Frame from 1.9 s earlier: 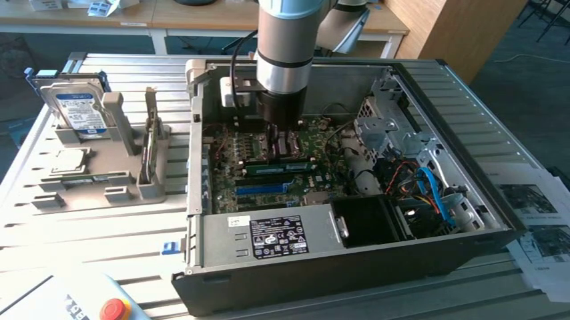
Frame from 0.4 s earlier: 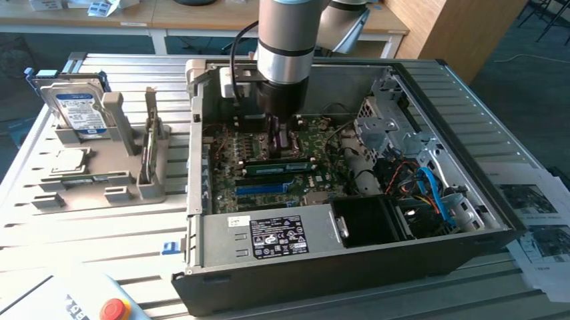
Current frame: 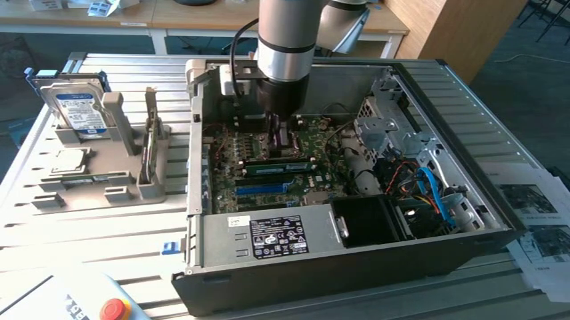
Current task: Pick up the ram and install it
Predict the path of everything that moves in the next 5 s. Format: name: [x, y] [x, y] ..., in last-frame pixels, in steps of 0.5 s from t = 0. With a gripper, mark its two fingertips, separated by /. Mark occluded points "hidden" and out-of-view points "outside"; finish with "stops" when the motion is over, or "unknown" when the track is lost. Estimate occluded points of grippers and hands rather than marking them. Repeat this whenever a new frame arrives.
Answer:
gripper: [279, 174]/[279, 174] [279, 174]/[279, 174] [281, 174]/[281, 174] [284, 175]/[284, 175] [286, 176]/[286, 176] [289, 176]/[289, 176] [292, 177]/[292, 177] [293, 177]/[293, 177] [293, 174]/[293, 174] [294, 169]/[294, 169] [294, 165]/[294, 165]

